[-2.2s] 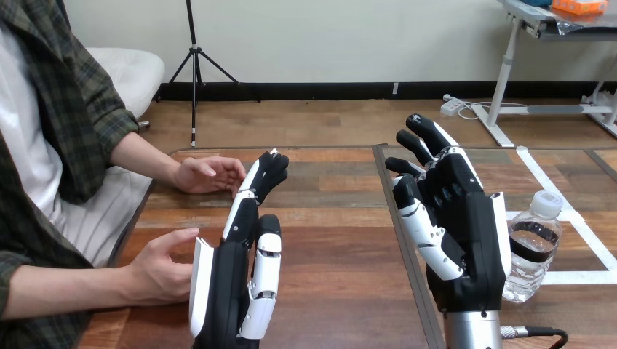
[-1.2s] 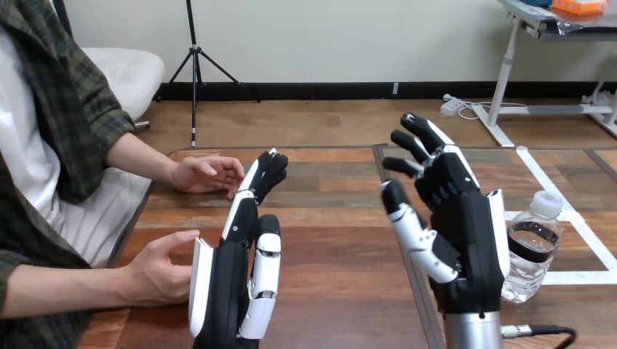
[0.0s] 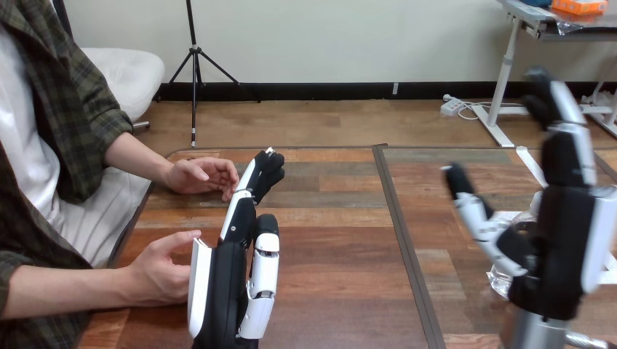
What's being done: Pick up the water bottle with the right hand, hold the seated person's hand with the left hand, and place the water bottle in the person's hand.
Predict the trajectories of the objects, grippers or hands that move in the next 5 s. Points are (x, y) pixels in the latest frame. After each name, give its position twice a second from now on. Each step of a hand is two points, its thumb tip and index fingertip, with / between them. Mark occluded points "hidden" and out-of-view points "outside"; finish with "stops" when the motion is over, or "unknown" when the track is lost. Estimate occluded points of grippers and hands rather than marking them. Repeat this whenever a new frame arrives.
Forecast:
right robot hand: (449, 168)/(533, 72) (491, 162)/(586, 80) (520, 158)/(616, 90) (523, 164)/(616, 107) (522, 172)/(613, 119) (516, 175)/(593, 125) (507, 176)/(571, 131) (501, 174)/(559, 134) (499, 174)/(558, 137) (504, 175)/(565, 143) (505, 175)/(568, 143)
person's right hand (nearer, image left): (200, 233)/(219, 253) (200, 233)/(219, 253) (201, 234)/(219, 253) (203, 235)/(219, 252) (208, 238)/(219, 252) stops
person's left hand (farther, image right): (207, 177)/(236, 179) (207, 178)/(236, 181) (206, 178)/(235, 181) (206, 178)/(235, 181) (206, 175)/(233, 182) (206, 175)/(229, 181) (206, 175)/(227, 180) stops

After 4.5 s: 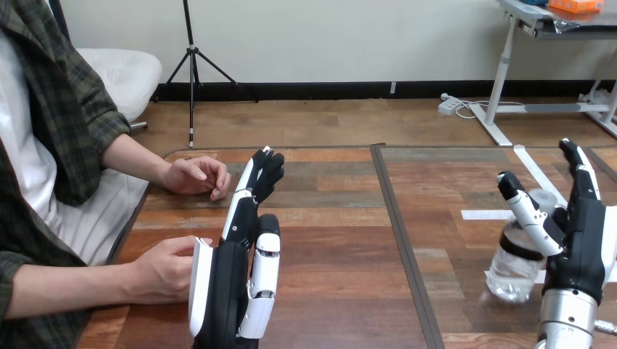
clear water bottle with black label: (523, 248) (531, 259) (528, 259) (524, 257) (521, 257) (520, 257) (518, 256) (517, 256) (509, 255) (493, 252) (485, 248)
right robot hand: (504, 175)/(565, 143) (505, 175)/(568, 143) (502, 176)/(564, 142) (494, 177)/(555, 141) (483, 178)/(545, 140) (480, 179)/(542, 139) (475, 181)/(538, 138) (475, 182)/(541, 137) (476, 183)/(536, 139) (481, 184)/(521, 148) (478, 189)/(506, 162)

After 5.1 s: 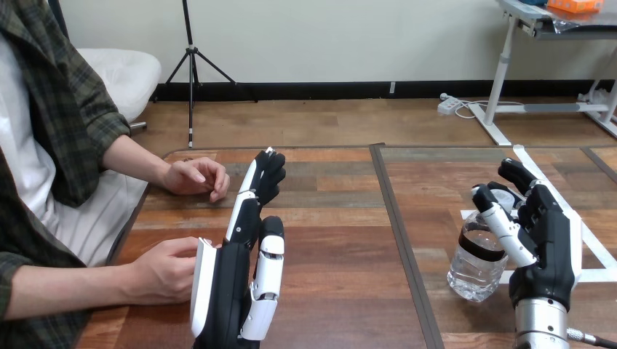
right robot hand: (477, 190)/(503, 165) (469, 192)/(499, 163) (457, 198)/(509, 159) (449, 204)/(503, 159) (445, 209)/(501, 161) (441, 213)/(500, 164) (438, 212)/(497, 163) (435, 211)/(494, 161) (432, 209)/(491, 159) stops

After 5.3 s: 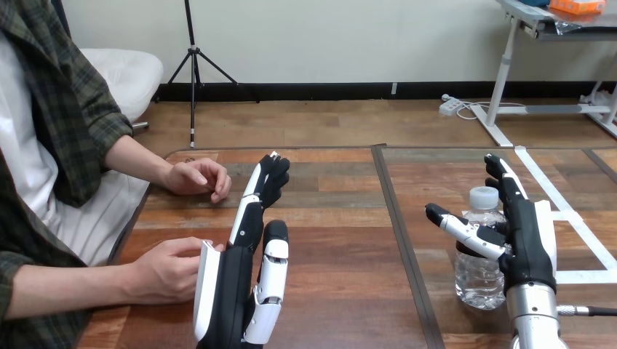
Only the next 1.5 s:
right robot hand: (430, 208)/(489, 157) (438, 205)/(495, 160) (445, 201)/(493, 164) (442, 204)/(485, 170)

